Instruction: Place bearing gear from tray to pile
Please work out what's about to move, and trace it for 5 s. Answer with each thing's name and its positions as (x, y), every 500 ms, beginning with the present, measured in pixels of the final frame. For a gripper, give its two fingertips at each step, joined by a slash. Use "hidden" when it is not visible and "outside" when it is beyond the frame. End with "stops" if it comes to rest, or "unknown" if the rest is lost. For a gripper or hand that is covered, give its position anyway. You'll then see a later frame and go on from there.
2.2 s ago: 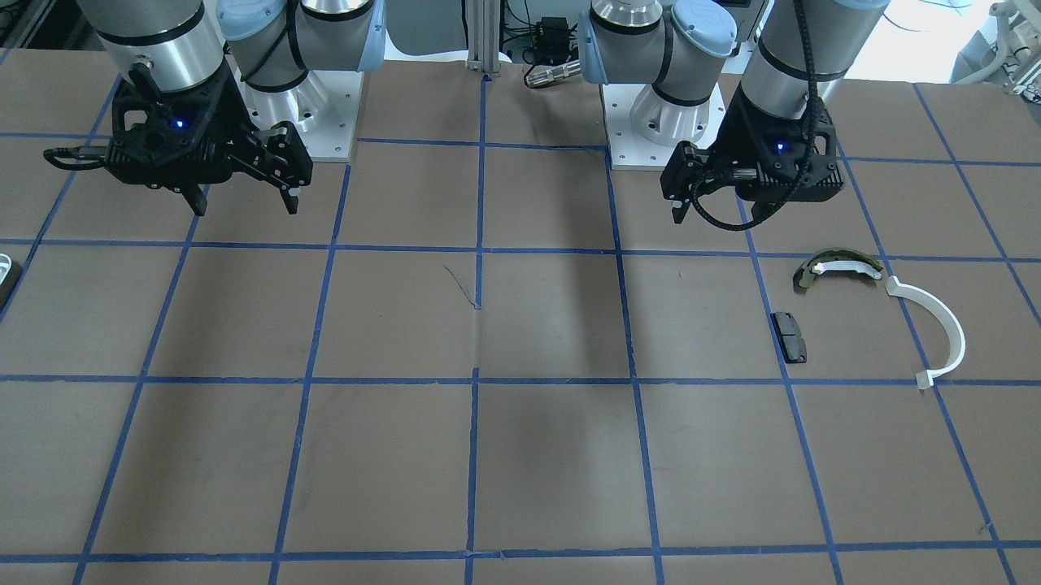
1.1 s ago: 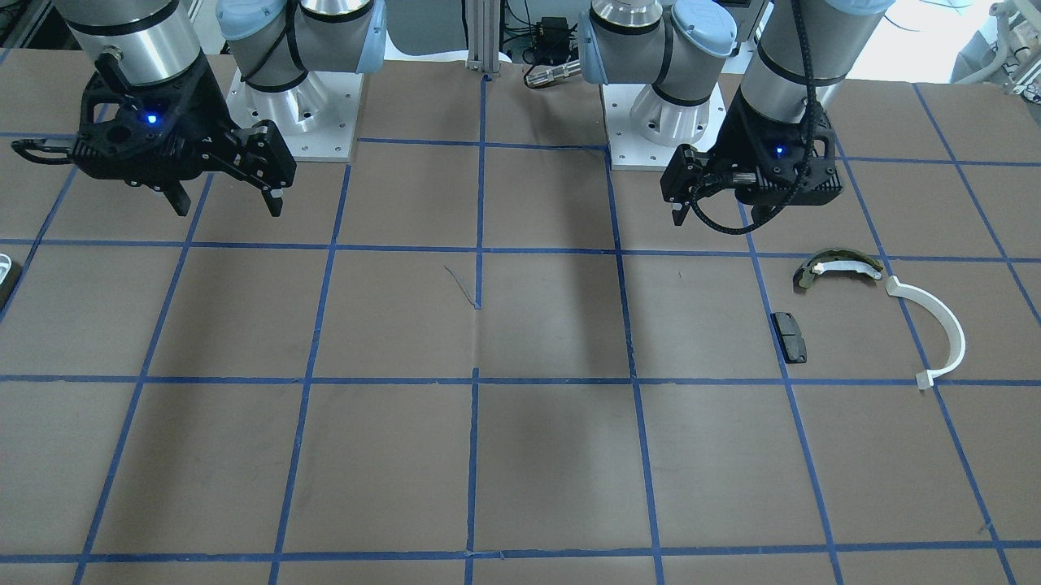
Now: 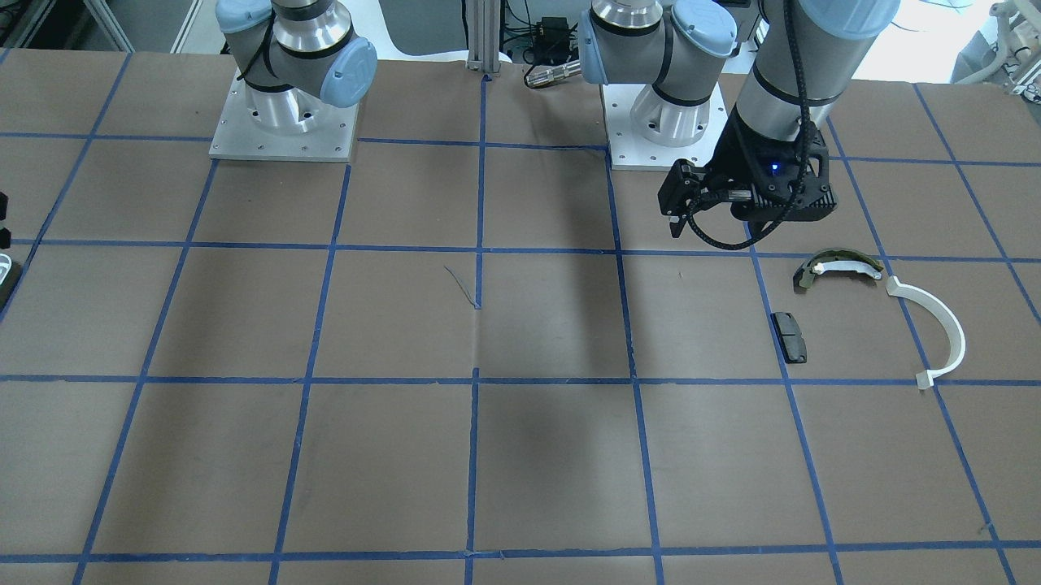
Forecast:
robot's right gripper: (1, 243)/outside outside outside outside outside outside outside outside (54, 409)/(33, 413) (301, 410)/(282, 414) (470, 355)/(453, 356)

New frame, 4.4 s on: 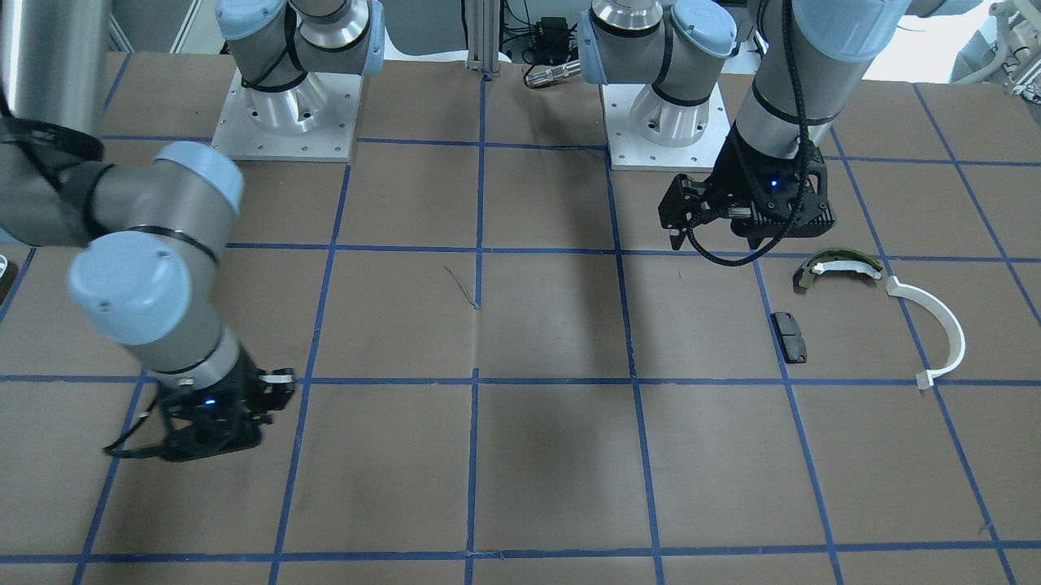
robot's left gripper: (746, 245)/(676, 246) (745, 247)/(675, 248) (748, 249)/(677, 250) (743, 256)/(674, 257) (715, 267)/(648, 268) (638, 295)/(573, 292) (569, 330)/(510, 325) (548, 346)/(493, 340) (536, 351)/(494, 346) (521, 351)/(507, 349) (550, 360)/(535, 358)
robot's right gripper: (264, 416)/(245, 419) (455, 362)/(438, 364) (511, 333)/(494, 334) (520, 332)/(478, 338) (440, 337)/(379, 361) (258, 327)/(193, 365) (56, 300)/outside outside outside outside outside

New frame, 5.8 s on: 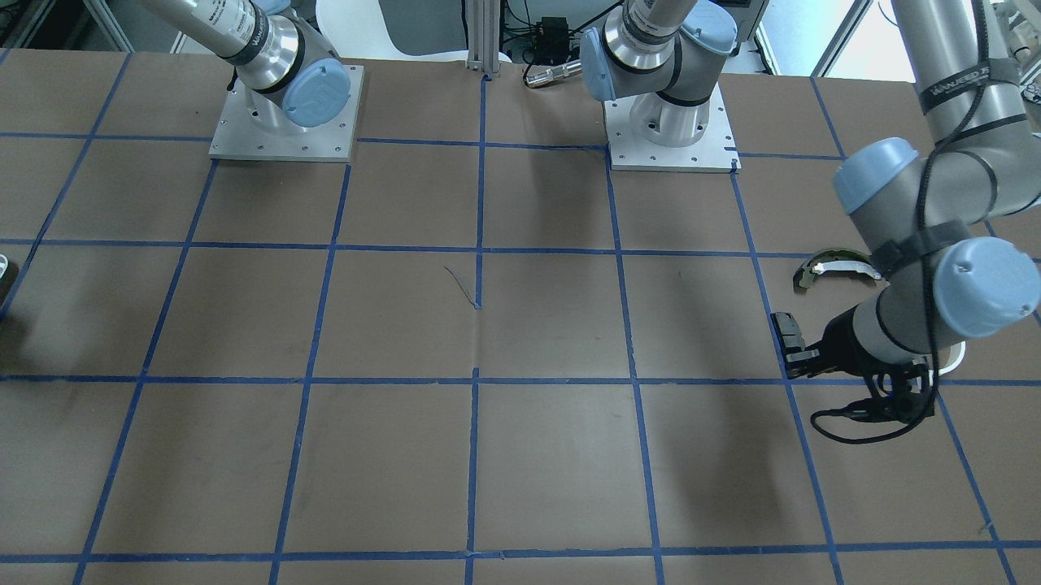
robot's left gripper: (795, 373)/(780, 374) (842, 349)/(829, 351) (855, 342)/(843, 344) (846, 338)/(835, 340) (851, 334)/(830, 338) (882, 329)/(835, 337) (888, 326)/(838, 333) (865, 342)/(807, 342) (829, 351)/(769, 348) (742, 353)/(680, 349) (644, 344)/(583, 338)
robot's right gripper: outside outside outside outside (32, 356)/(15, 373) (191, 387)/(173, 403) (385, 377)/(367, 388) (488, 340)/(470, 345) (508, 330)/(479, 335) (467, 344)/(406, 355) (331, 306)/(255, 315)

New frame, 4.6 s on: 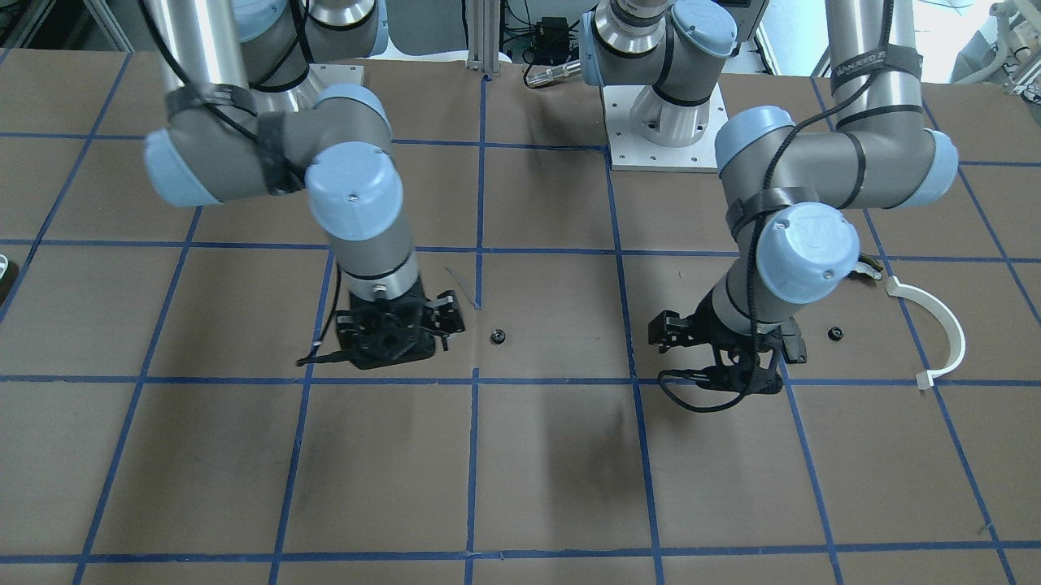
robot's left gripper: (730, 352)/(668, 347) (630, 343)/(569, 338) (562, 337)/(505, 330) (541, 329)/(487, 322) (532, 335)/(481, 328) (518, 335)/(490, 331) (514, 338)/(500, 336) (614, 371)/(599, 371) (776, 373)/(761, 374) (852, 348)/(838, 348) (856, 334)/(843, 334)
robot's right gripper: (449, 344)/(386, 355) (319, 295)/(241, 302) (259, 234)/(164, 234) (270, 221)/(177, 220) (296, 217)/(210, 215) stops

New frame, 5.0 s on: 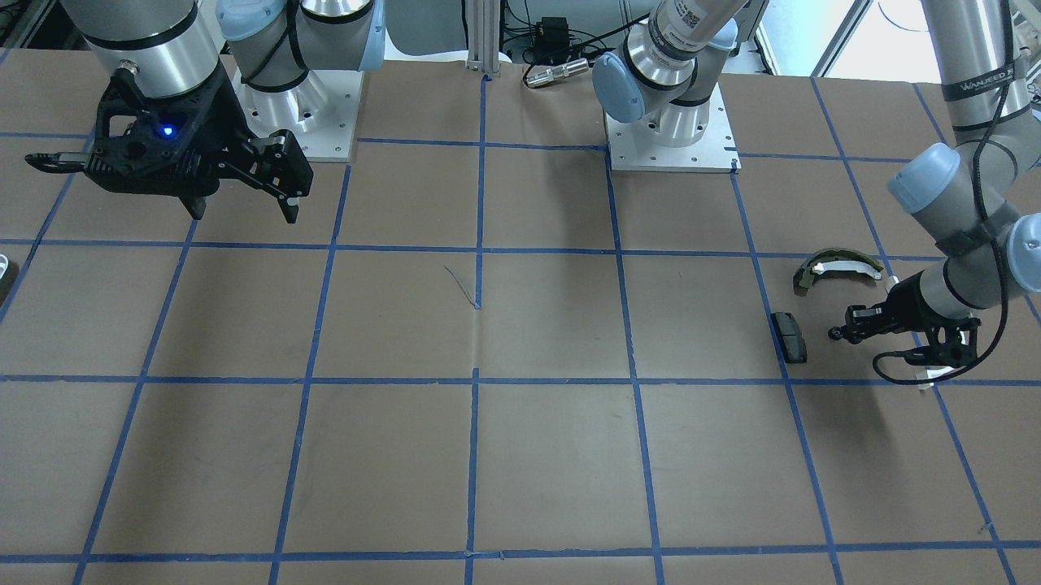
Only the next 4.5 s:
robot's left gripper: (856, 335)/(843, 334) (854, 329)/(841, 328) (856, 325)/(844, 325) (858, 325)/(841, 324) (891, 327)/(840, 327) (880, 327)/(817, 330) (790, 289)/(716, 281) (725, 217)/(648, 202) (720, 195)/(646, 182) (720, 192)/(648, 186)

